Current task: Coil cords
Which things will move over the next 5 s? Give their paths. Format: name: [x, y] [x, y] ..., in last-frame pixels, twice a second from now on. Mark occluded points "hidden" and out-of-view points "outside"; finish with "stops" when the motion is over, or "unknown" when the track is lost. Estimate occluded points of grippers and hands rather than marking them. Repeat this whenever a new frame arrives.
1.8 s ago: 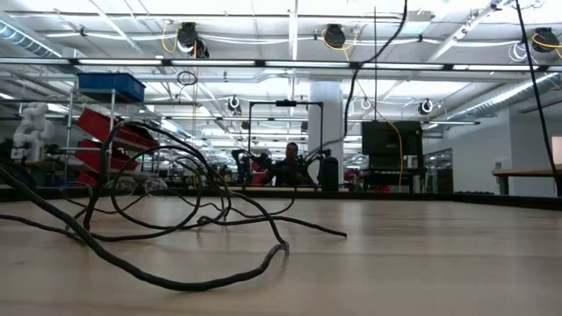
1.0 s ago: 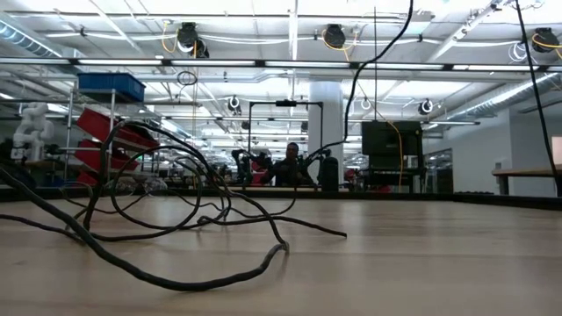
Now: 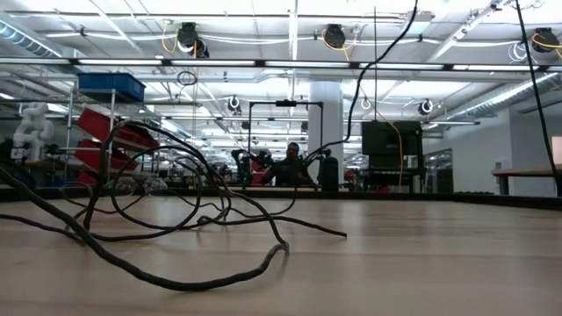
black cord: [297, 176] [297, 176] [297, 176] [272, 174] [248, 171] [223, 169] [219, 168] [215, 166] [214, 164] [220, 165] [220, 163]

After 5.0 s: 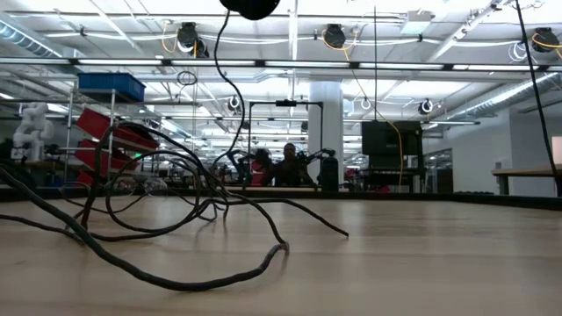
black cord: [220, 163] [232, 168] [238, 171] [237, 171] [236, 170] [238, 170] stops

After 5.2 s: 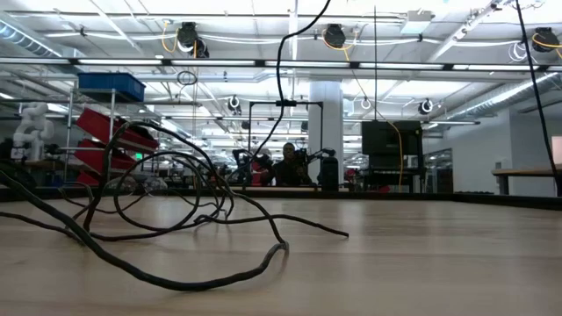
black cord: [241, 170] [241, 170] [241, 170] [242, 169] [243, 169] [244, 169] [243, 169] [235, 168] [223, 164] [229, 162] [235, 160]

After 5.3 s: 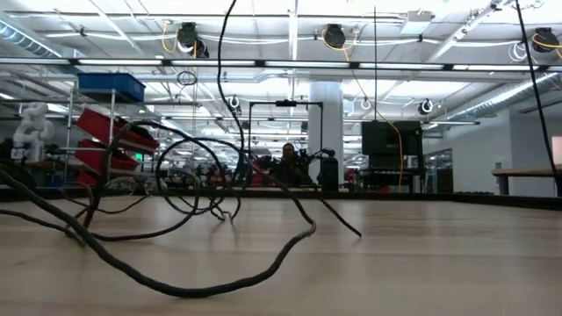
black cord: [239, 159] [247, 164] [256, 168] [254, 170] [246, 168] [239, 167] [203, 168] [160, 169] [139, 168] [128, 165] [169, 145]
black cord: [169, 212] [171, 214] [172, 217] [172, 217] [171, 216] [171, 215] [164, 212] [156, 208] [151, 206] [152, 208] [153, 214]

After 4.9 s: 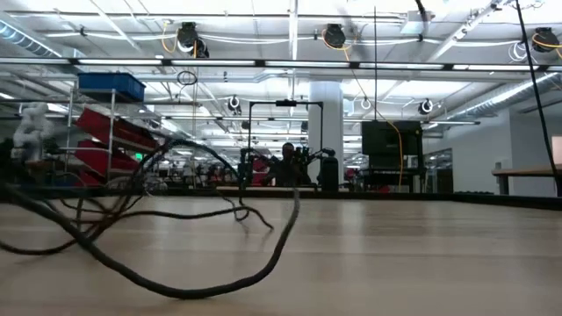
black cord: [167, 147] [180, 136] [185, 138] [183, 137] [191, 143] [133, 173] [90, 159] [109, 155] [141, 157] [174, 159] [177, 159]
black cord: [154, 215] [152, 212] [152, 212] [152, 212] [152, 212] [152, 212] [150, 208] [154, 206] [160, 205] [166, 204] [166, 205]

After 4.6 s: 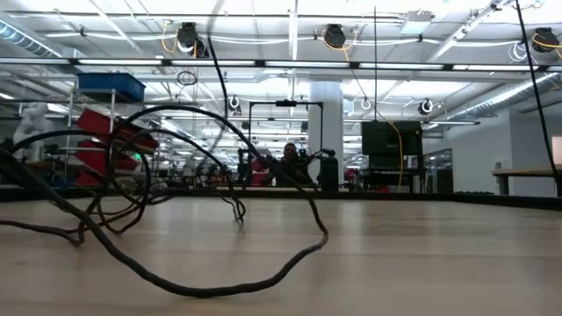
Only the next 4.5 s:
black cord: [180, 160] [176, 159] [173, 158] [175, 161] [175, 162] [174, 162] [174, 162] [175, 162] [170, 163] [168, 164]

